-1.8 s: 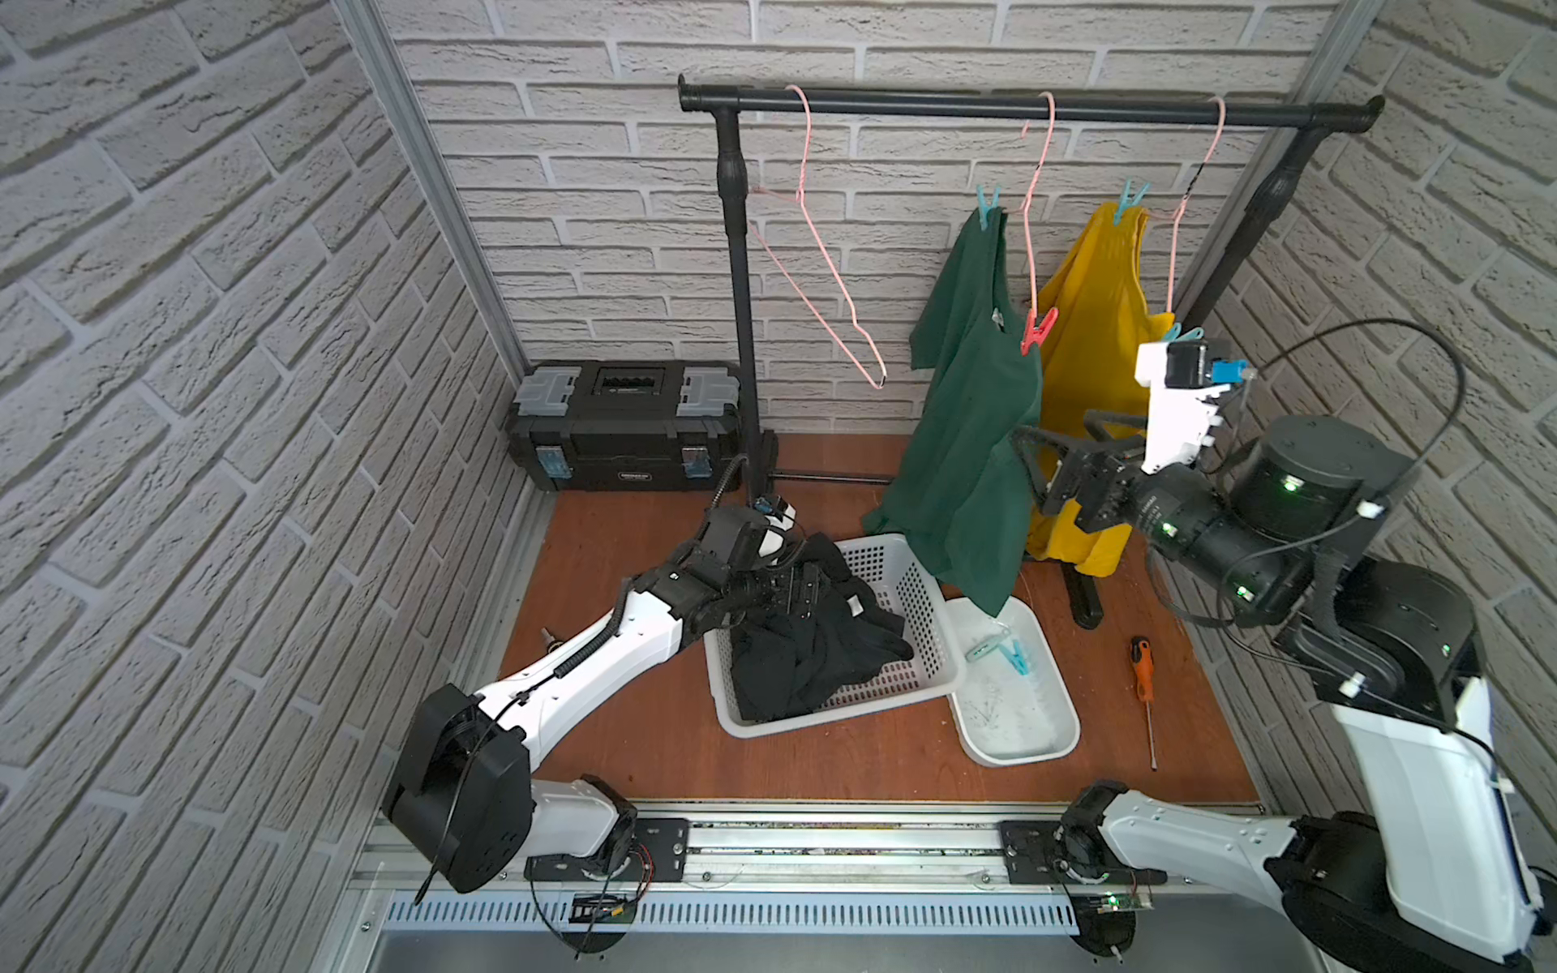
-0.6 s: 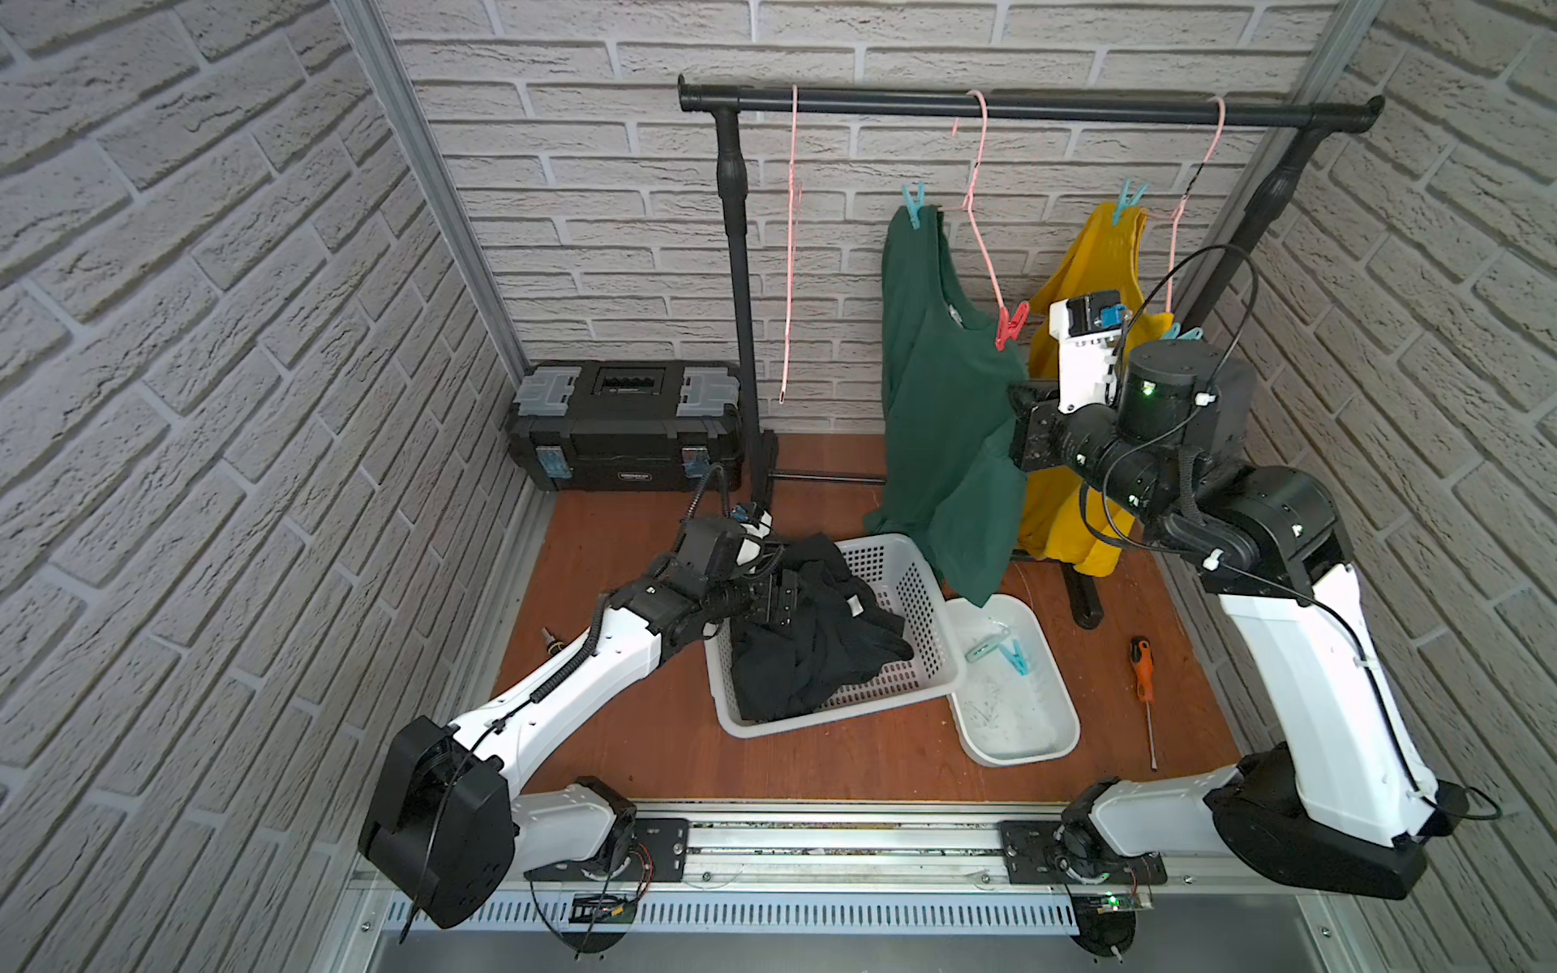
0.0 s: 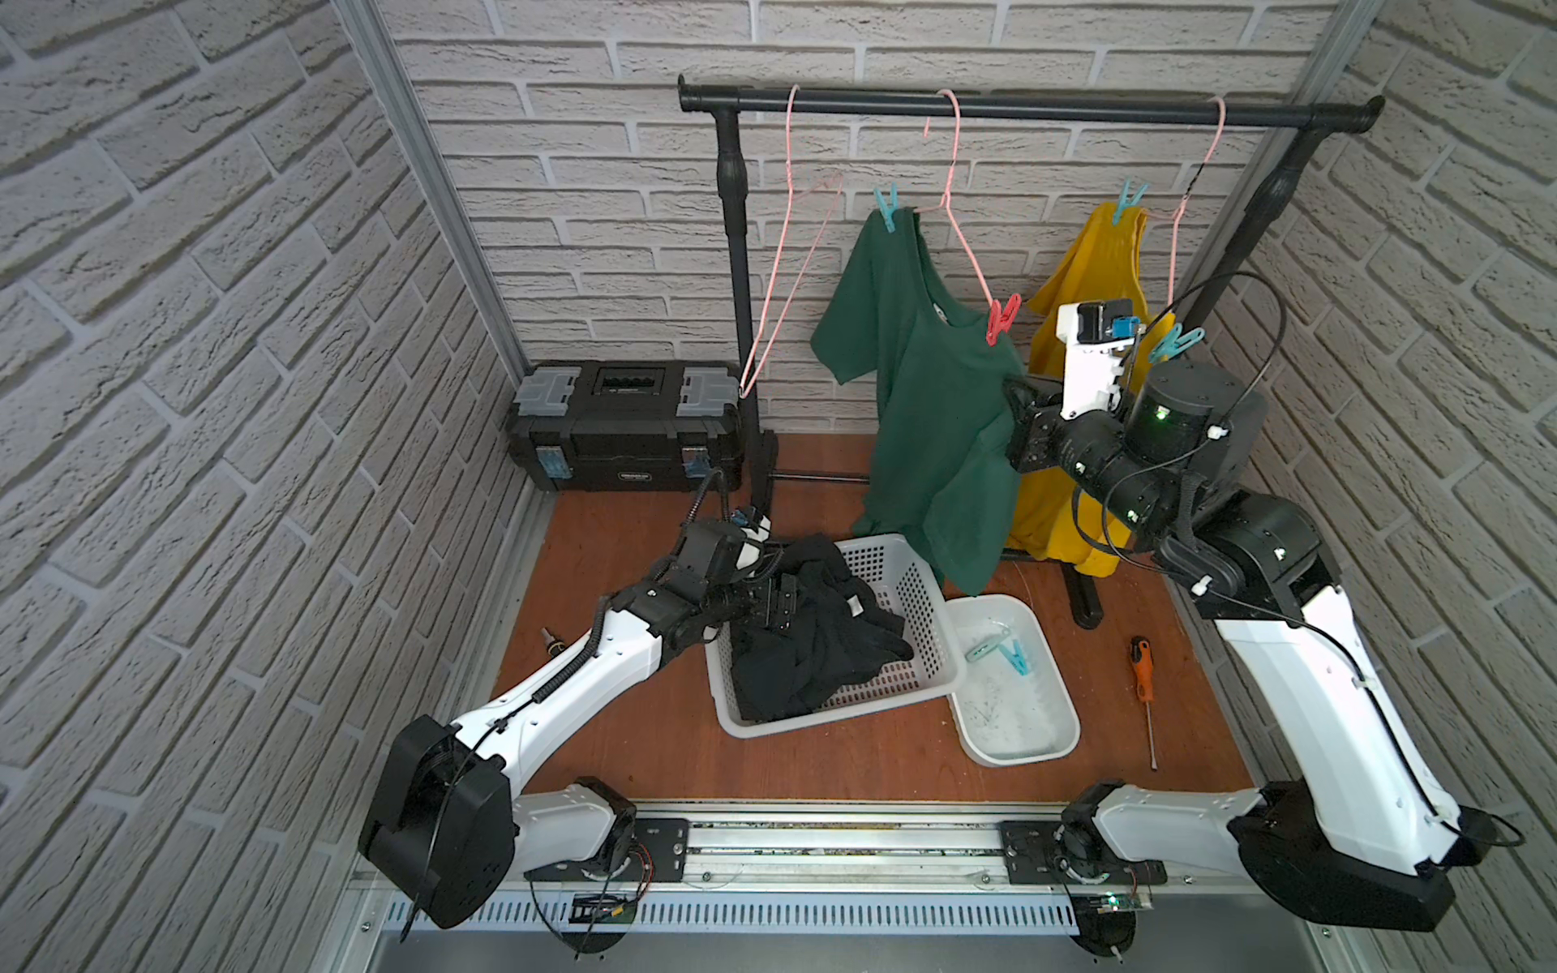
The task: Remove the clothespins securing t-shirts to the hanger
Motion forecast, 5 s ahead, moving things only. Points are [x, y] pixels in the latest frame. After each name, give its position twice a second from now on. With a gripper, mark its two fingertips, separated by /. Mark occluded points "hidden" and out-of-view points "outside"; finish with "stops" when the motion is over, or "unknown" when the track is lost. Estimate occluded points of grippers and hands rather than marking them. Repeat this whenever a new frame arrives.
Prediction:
green t-shirt: [932, 401] [934, 389] [934, 390] [948, 394] [935, 394] [940, 405] [935, 421] [900, 433] stops
pink wire hanger: [956, 243] [946, 234] [945, 224] [941, 216] [912, 226] [935, 235] [944, 244] [922, 246] stops
red clothespin: [1002, 316] [997, 299] [1008, 283] [1015, 254] [1001, 246] [1013, 282] [986, 313] [915, 324] [893, 324] stops
teal clothespin: [885, 209] [876, 207] [868, 213] [860, 226] [833, 252] [862, 243] [889, 219] [917, 204] stops
robot's left gripper: [750, 587]/[804, 594] [750, 589]/[804, 596] [750, 590]/[804, 597] [750, 590]/[804, 597] [749, 595]/[803, 602] [750, 596]/[803, 603] [751, 596]/[804, 602] [751, 597]/[805, 603] [754, 595]/[807, 601] [755, 509]/[814, 524] [771, 441]/[832, 465]
robot's right gripper: [1006, 380]/[1009, 380] [1010, 360]/[1014, 359] [1035, 344]/[1039, 344] [1049, 305]/[1053, 305] [1052, 283]/[1056, 282] [1063, 335]/[1066, 335] [1039, 374]/[1074, 368] [993, 353]/[1033, 347] [921, 362]/[963, 354] [911, 454]/[956, 445] [928, 546]/[976, 533]

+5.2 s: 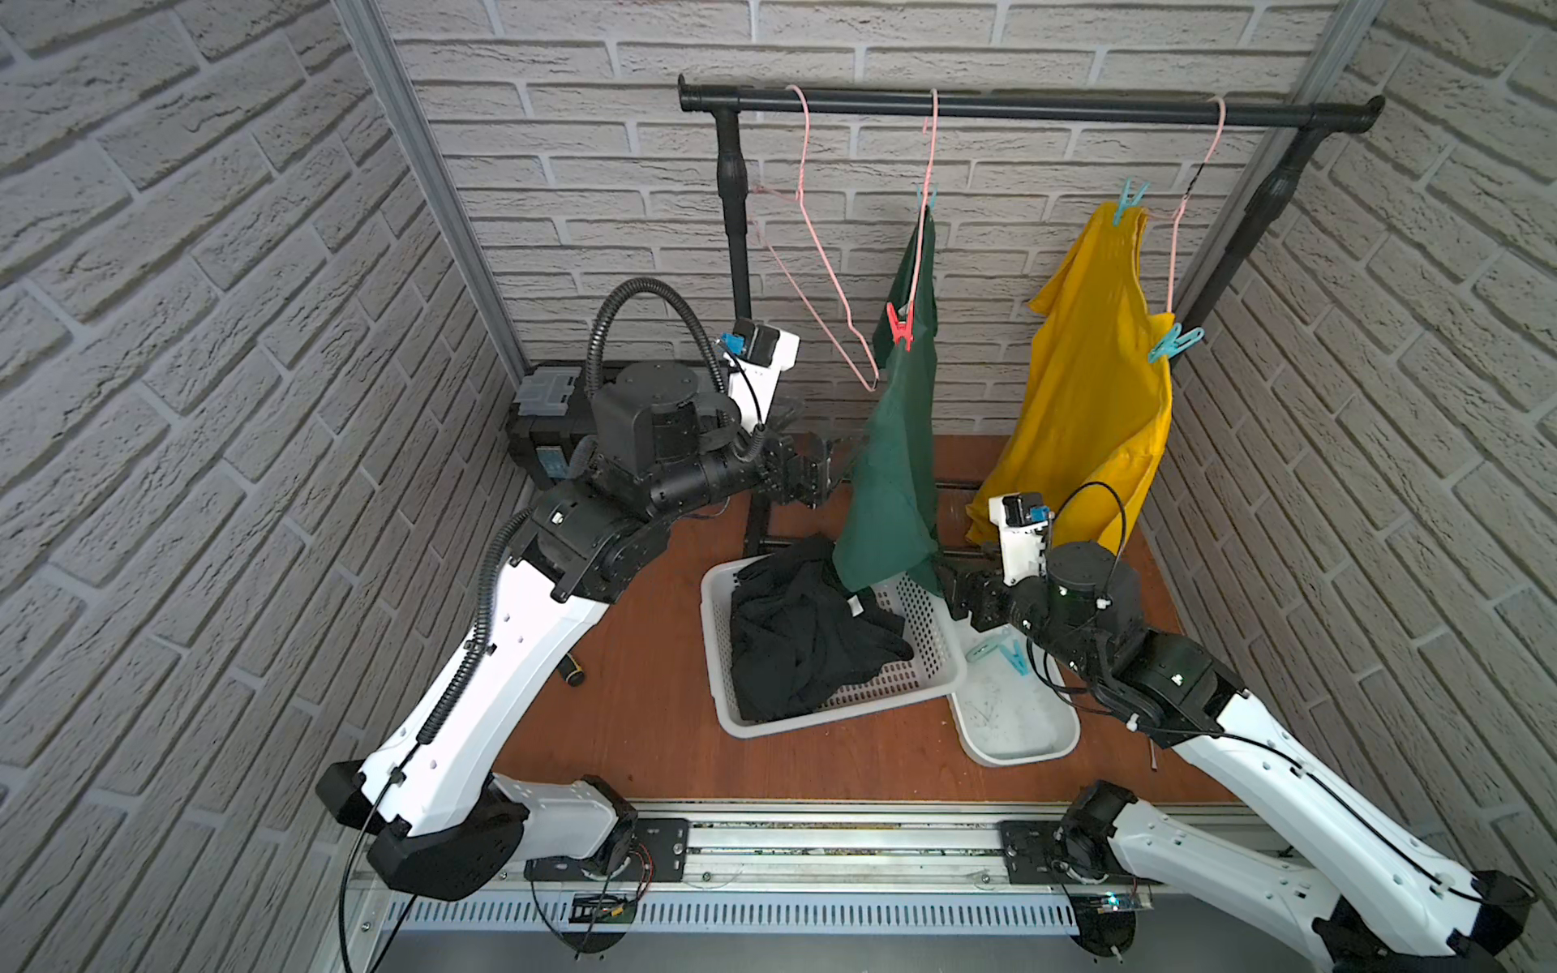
green t-shirt: [895, 438] [903, 427] [910, 417] [933, 404] [937, 379] [922, 367] [899, 358] [876, 354] [856, 352] [835, 364] [812, 435]
pink wire hanger: [915, 248] [928, 245] [942, 242] [971, 239] [970, 209] [949, 189] [906, 168] [874, 137] [851, 108] [828, 107] [809, 218]
pink wire hanger: [815, 255] [816, 254] [817, 253] [817, 253] [817, 253] [812, 254] [796, 255] stops
red clothespin: [900, 324] [904, 317] [909, 311] [913, 304] [902, 269] [875, 256] [818, 251] [758, 235] [704, 219] [663, 226] [670, 324]
teal clothespin: [927, 204] [956, 211] [985, 217] [1032, 229] [1035, 204] [1016, 187] [992, 159] [988, 111] [992, 64] [987, 51] [948, 173]
robot's left gripper: [808, 409]/[869, 441] [882, 382]/[935, 414] [904, 385]/[919, 393] [906, 368]/[910, 370] [892, 339]/[896, 340] [882, 307]/[886, 309] [825, 316]/[830, 318] [788, 328]/[793, 331] [720, 267]/[725, 269] [690, 319]/[695, 323] [667, 401]/[672, 404]
robot's right gripper: [932, 558]/[980, 546] [933, 569]/[980, 557] [942, 572]/[989, 559] [941, 575]/[988, 563] [942, 575]/[988, 562] [943, 574]/[989, 562] [936, 576]/[983, 563] [921, 584]/[966, 574] [915, 581]/[959, 573] [918, 581]/[962, 574] [934, 578]/[980, 575]

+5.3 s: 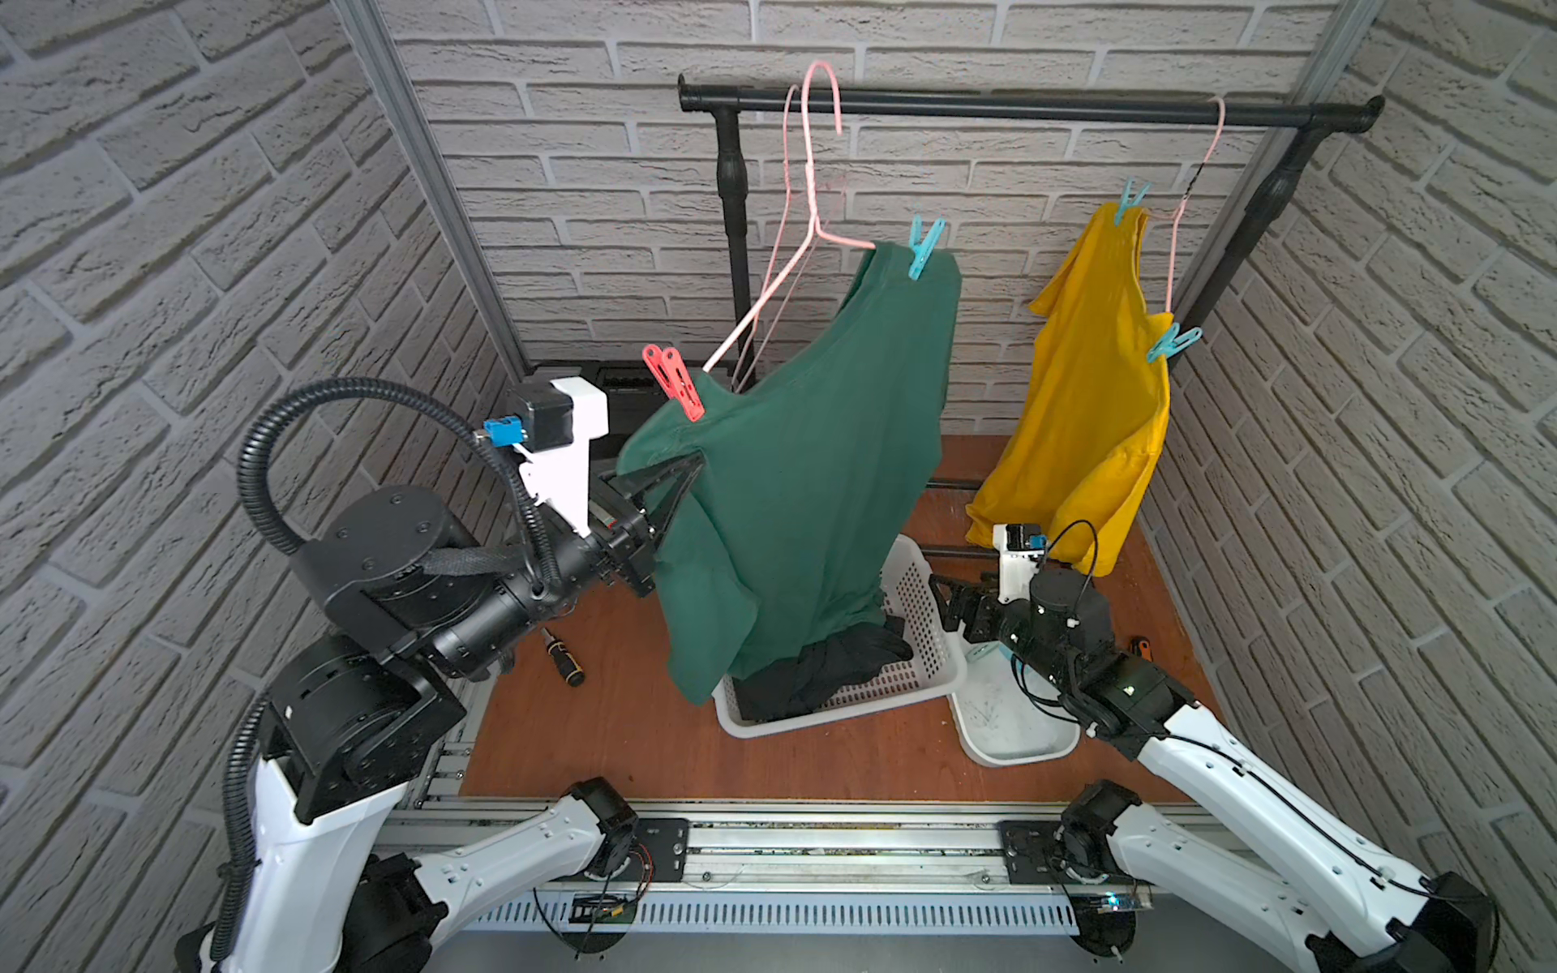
green t-shirt: [798, 477] [813, 530] [815, 561] [817, 592] [816, 609] [815, 620] stops
pink wire hanger: [798, 285] [839, 384] [840, 430] [841, 475] [845, 504] [851, 530] [855, 543] [857, 550] [859, 557] stops
red clothespin: [674, 382] [737, 450] [746, 489] [755, 527] [761, 551] [770, 570] [770, 578] stops
teal clothespin: [925, 246] [939, 358] [930, 406] [921, 455] [919, 487] [924, 521] [929, 541] [933, 556] [937, 572] stops
robot's left gripper: [701, 450]/[706, 453] [747, 512]/[751, 515] [759, 556]/[762, 559] [755, 585]/[758, 587] [756, 603]/[759, 605] [759, 621]/[762, 624] [760, 630]/[763, 632] [765, 631]/[768, 634] [749, 608]/[787, 643] [729, 566]/[779, 594] [744, 554]/[778, 571]
robot's right gripper: [932, 576]/[979, 573] [929, 569]/[982, 567] [930, 562]/[982, 558] [914, 544]/[964, 537] [899, 514]/[942, 506] [878, 485]/[914, 480] [866, 475]/[888, 473] [872, 481]/[874, 480] [874, 491]/[875, 490] stops

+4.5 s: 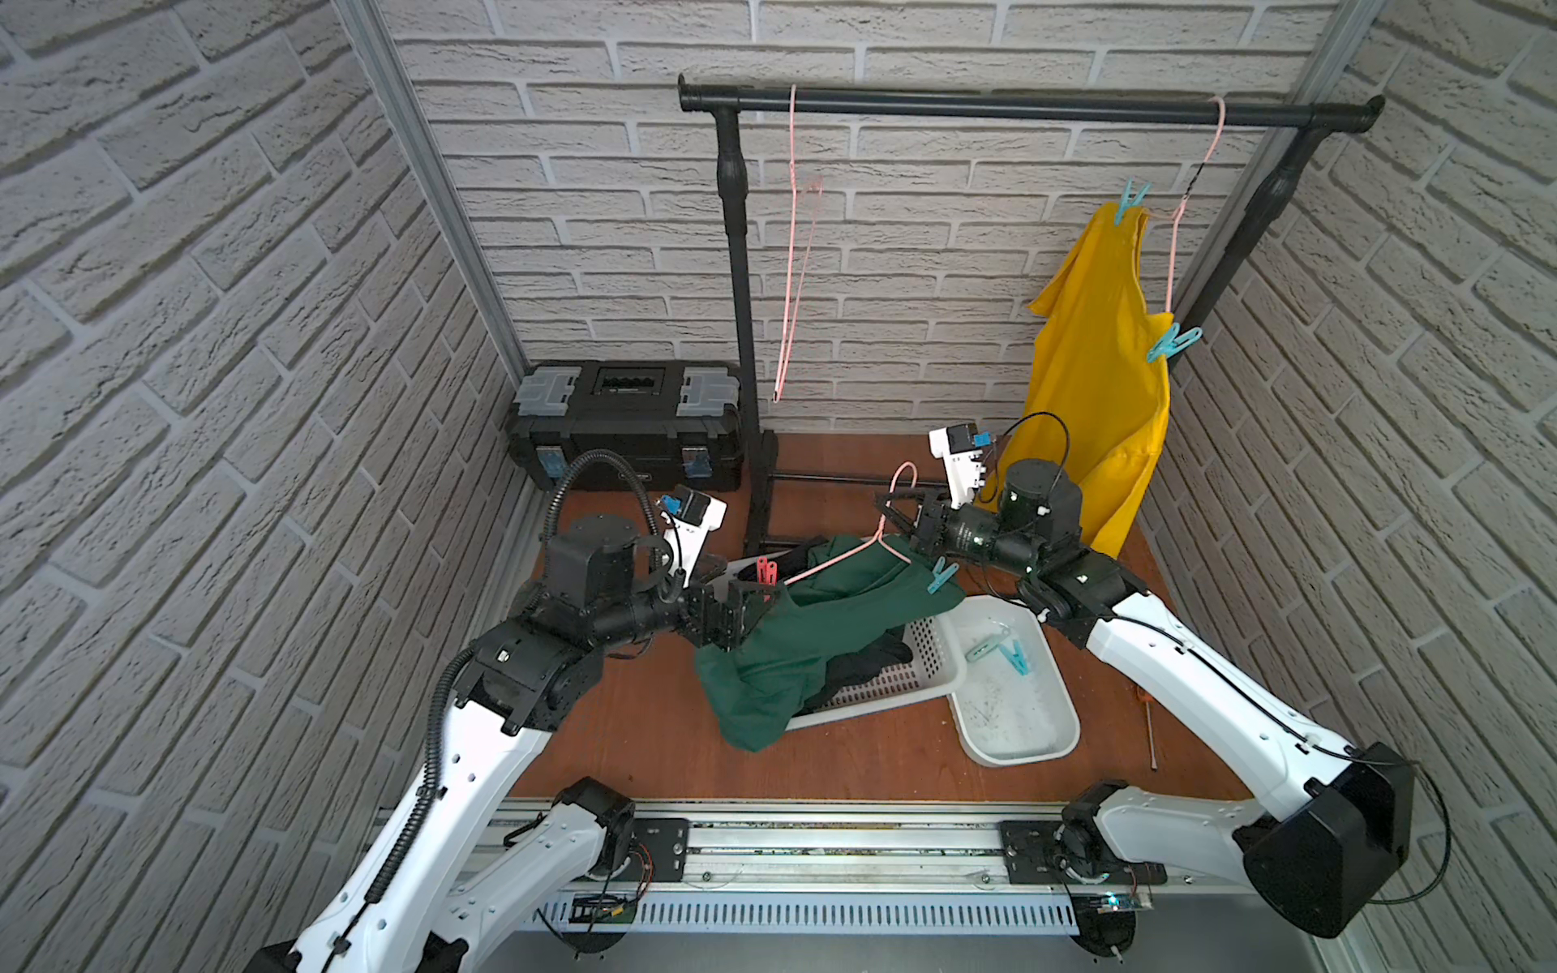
red clothespin: [766, 581] [769, 586] [769, 586] [783, 585] [797, 584] [833, 603] [941, 681] [976, 693] [988, 718] stops
robot's left gripper: [729, 566]/[779, 594] [744, 554]/[778, 571] [761, 566]/[784, 581] [774, 559]/[780, 562] [758, 532]/[765, 536] [841, 576]/[847, 585] [950, 662]/[955, 672] [985, 667]/[994, 681] [983, 637]/[1018, 685] [940, 599]/[990, 664] [832, 557]/[888, 610]

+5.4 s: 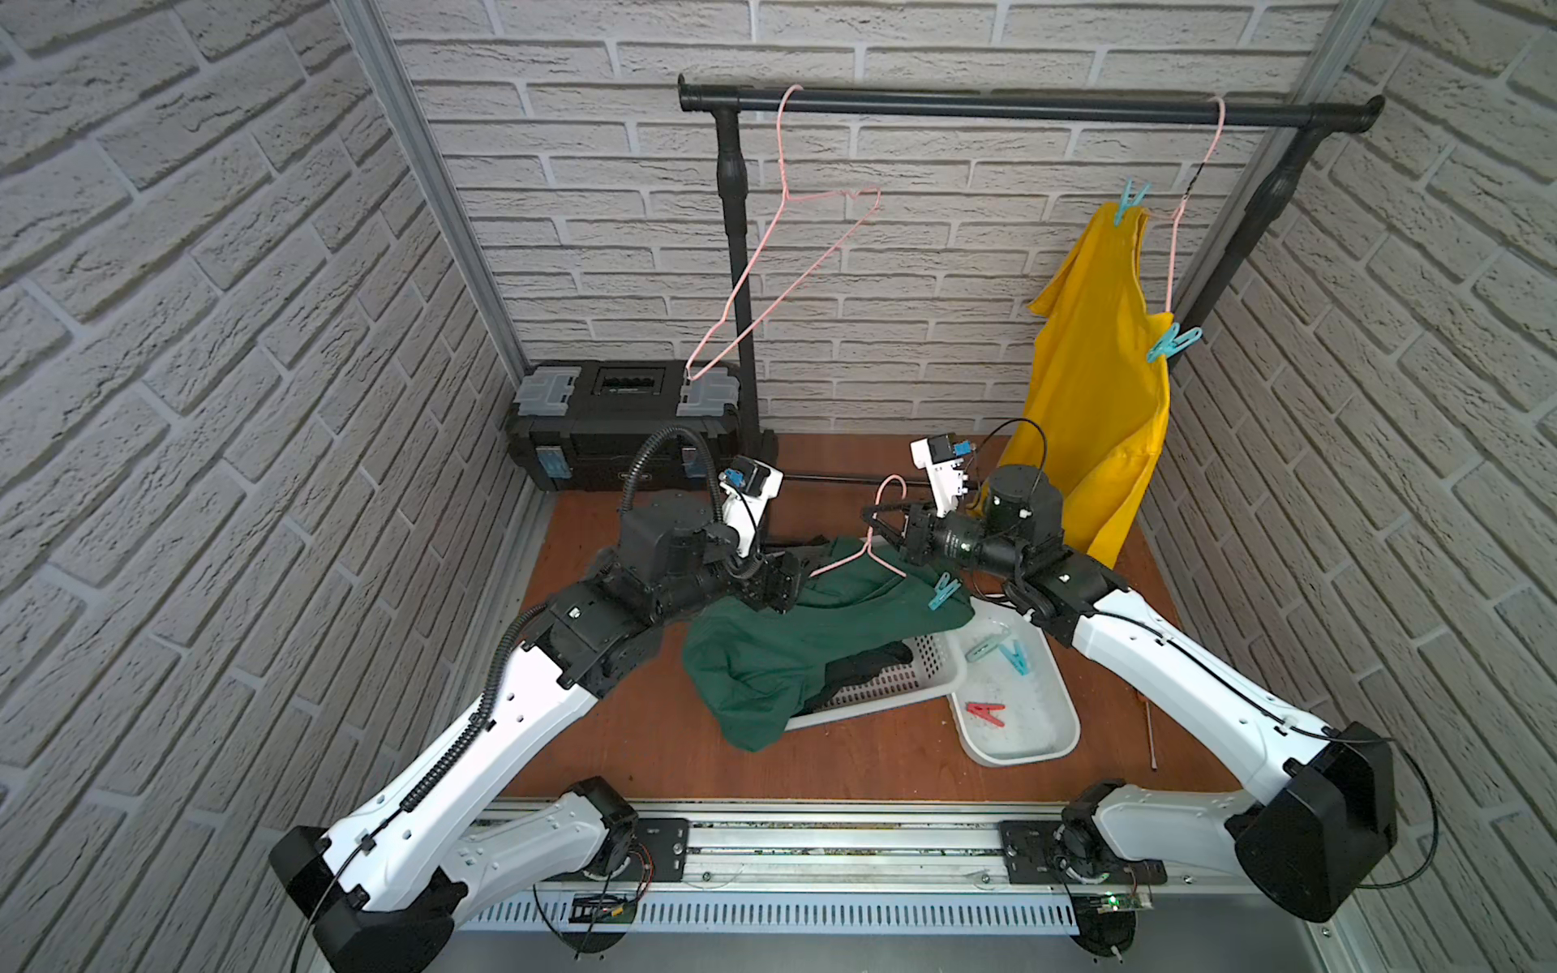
pink wire hanger: [852, 574] [852, 577] [852, 577] [843, 571] [837, 570] [838, 588] [833, 605] [825, 613] stops
teal clothespin: [944, 591] [944, 594] [944, 594] [933, 585] [926, 583] [925, 604] [905, 618] stops
robot's left gripper: [767, 523]/[823, 555] [789, 554]/[827, 579] [808, 573]/[825, 585] [820, 583]/[822, 585] [802, 575]/[804, 577] [803, 589]/[805, 593] [783, 605]/[784, 609] [768, 611]/[769, 615] stops
robot's right gripper: [862, 512]/[863, 511] [862, 514]/[863, 514] [862, 514]/[863, 514] [863, 514]/[864, 513] [876, 531]/[895, 522] [892, 570]/[921, 556] [905, 607]/[942, 564] [904, 640]/[926, 575] [902, 656]/[910, 587] [894, 637]/[896, 582] [896, 631]/[896, 598]

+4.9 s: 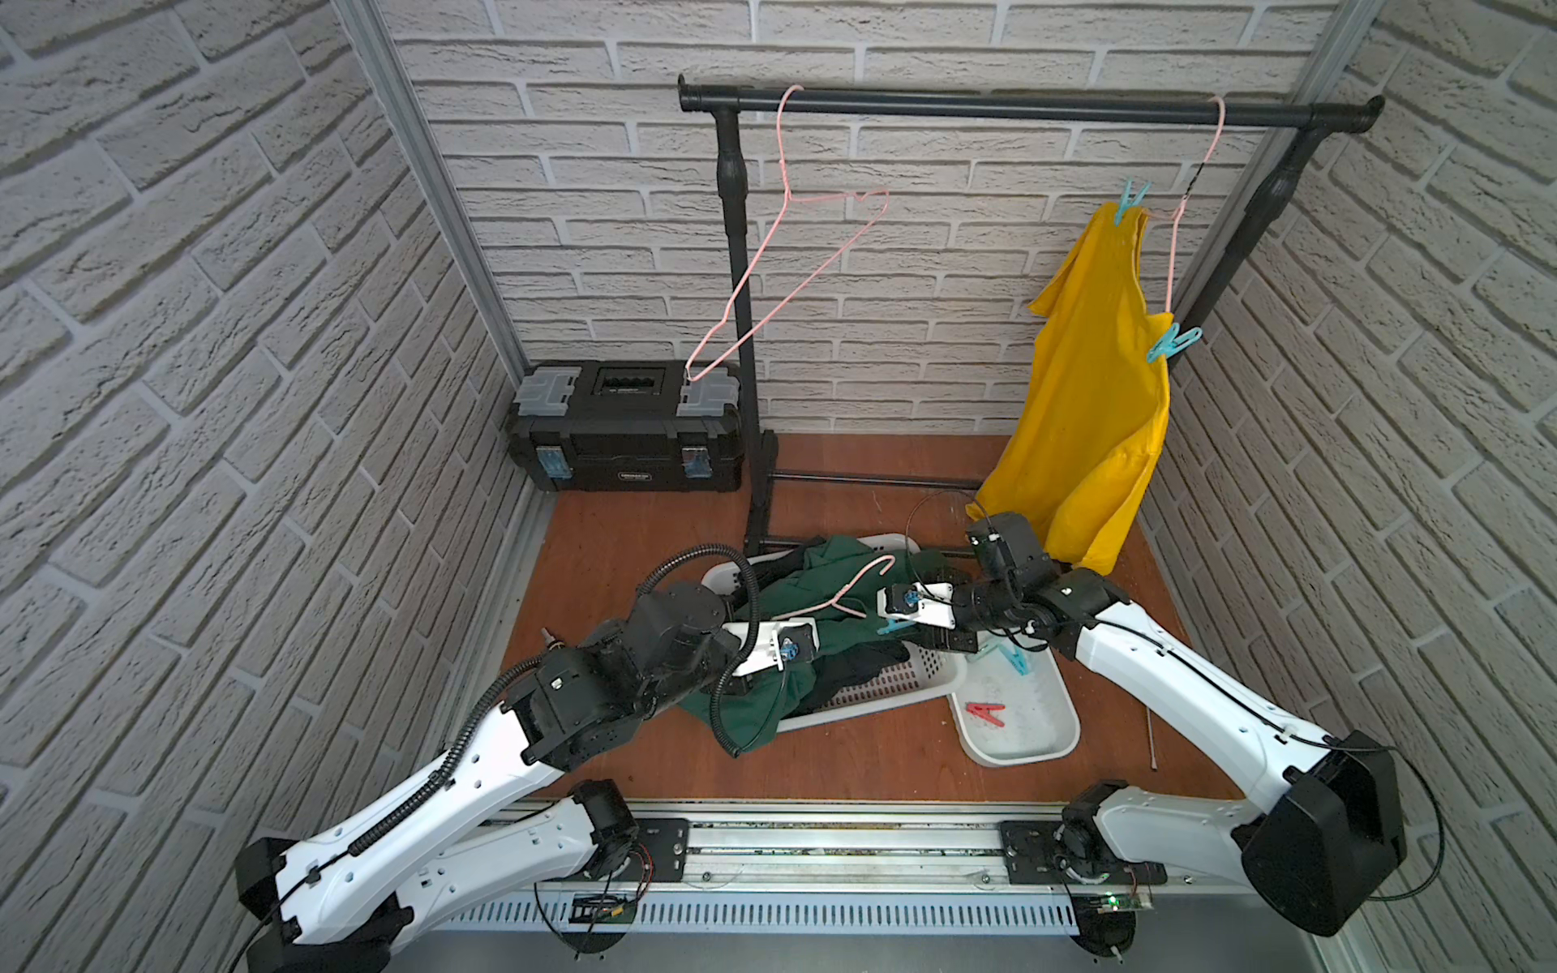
pink wire hanger: [825, 618] [825, 618] [825, 618] [824, 613] [823, 606] [822, 600] [821, 596] [820, 594] [811, 571] [802, 549] [793, 538]
teal clothespin: [895, 623] [893, 623] [893, 619] [915, 634] [942, 654] [970, 675] stops
robot's left gripper: [770, 616]/[770, 620] [770, 617]/[771, 621] [770, 617]/[771, 621] [771, 615]/[772, 619] [771, 607]/[772, 610] [768, 602]/[769, 606] [767, 602]/[769, 606] [768, 599]/[770, 602] [769, 590]/[771, 594] [769, 566]/[772, 569] [768, 563]/[771, 565]
robot's right gripper: [896, 632]/[896, 596] [897, 626]/[897, 600] [899, 618]/[899, 609] [922, 617]/[923, 611] [954, 620]/[956, 615] [986, 642]/[990, 633] [985, 650]/[1000, 619] [961, 641]/[986, 602] [911, 601]/[936, 574] [868, 596]/[896, 571] [859, 549]/[886, 538]

